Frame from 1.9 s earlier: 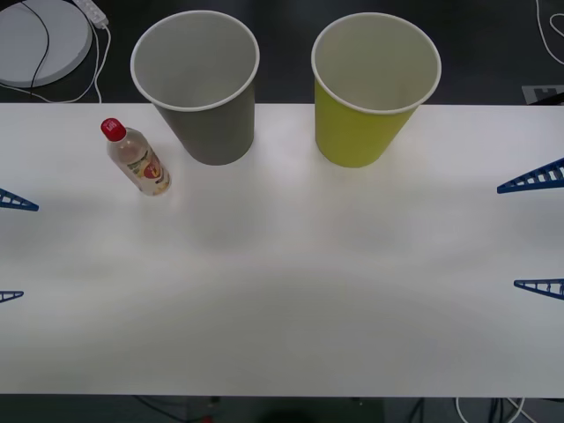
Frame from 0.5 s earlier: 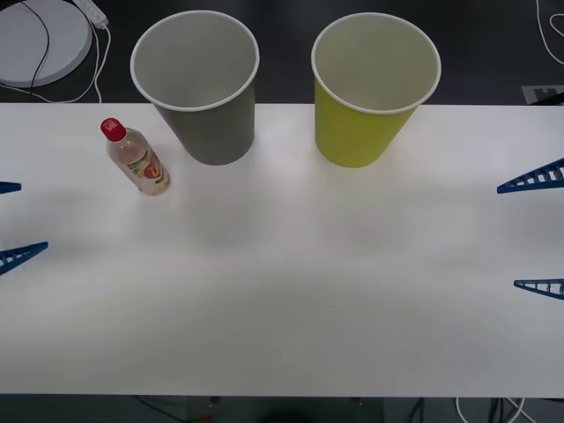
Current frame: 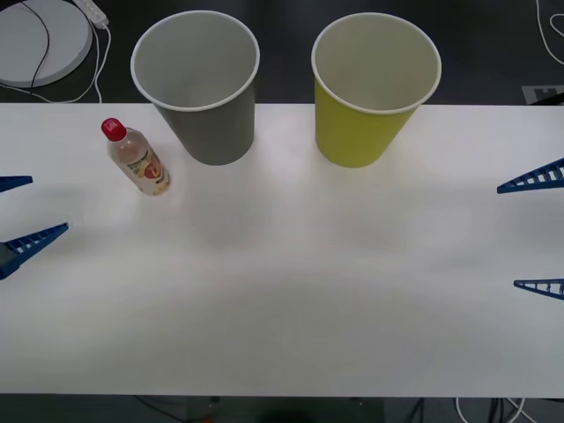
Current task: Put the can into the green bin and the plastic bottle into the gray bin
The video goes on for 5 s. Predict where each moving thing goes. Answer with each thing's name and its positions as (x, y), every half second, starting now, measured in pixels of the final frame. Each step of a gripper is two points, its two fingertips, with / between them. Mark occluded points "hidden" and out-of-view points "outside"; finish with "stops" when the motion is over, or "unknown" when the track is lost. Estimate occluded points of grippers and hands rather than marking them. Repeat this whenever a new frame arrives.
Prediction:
robot's left gripper: (65, 227)/(33, 183) (91, 215)/(52, 176) (114, 200)/(71, 166) (141, 192)/(98, 160) (155, 178)/(111, 149) (161, 170)/(117, 143) (165, 163)/(122, 139) (169, 157)/(126, 134) (159, 153)/(138, 142) (154, 150)/(145, 145) (157, 153)/(149, 148)

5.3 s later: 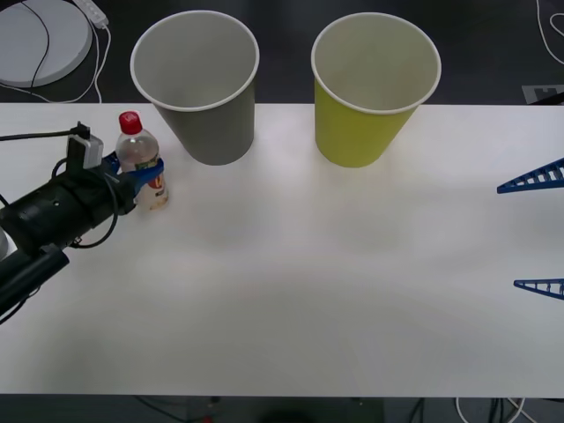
plastic bottle with red cap: (142, 163) (127, 168) (115, 169) (89, 160) (62, 151) (43, 120) (43, 102) (49, 84) (51, 59) (57, 30) (83, 10)
robot's left gripper: (158, 158)/(149, 153) (145, 163)/(136, 157) (134, 164)/(125, 158) (114, 160)/(105, 153) (86, 151)/(77, 144) (70, 122)/(62, 114) (67, 107)/(59, 98) (78, 89)/(71, 80) (81, 66)/(75, 56) (88, 37)/(82, 27) (115, 12)/(109, 2)

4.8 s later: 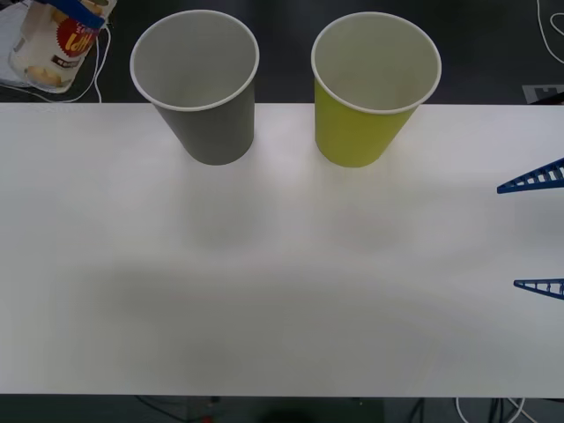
plastic bottle with red cap: (69, 15) (105, 4) (138, 0) (170, 0) (187, 0) (191, 67) (202, 103) (217, 86) (220, 82) stops
robot's left gripper: (101, 19)/(95, 9) outside outside outside outside outside outside (211, 2)/outside (178, 32)/outside (123, 70)/(109, 24) (111, 91)/(97, 44)

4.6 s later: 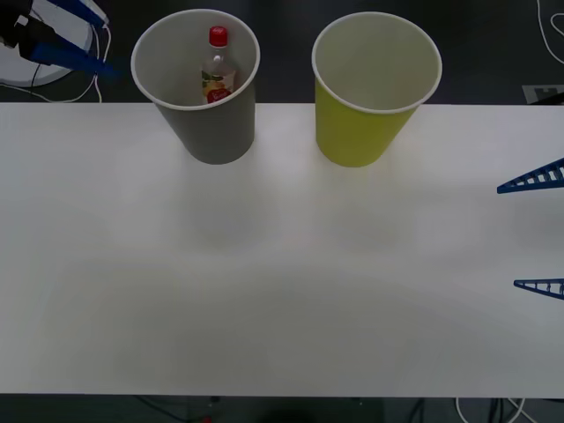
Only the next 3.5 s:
robot's left gripper: (115, 75)/(103, 28) (111, 93)/(96, 46) (119, 103)/(104, 55) (108, 137)/(97, 84) (77, 190)/(79, 128) (57, 217)/(64, 149) (50, 253)/(62, 177) (50, 272)/(66, 194)

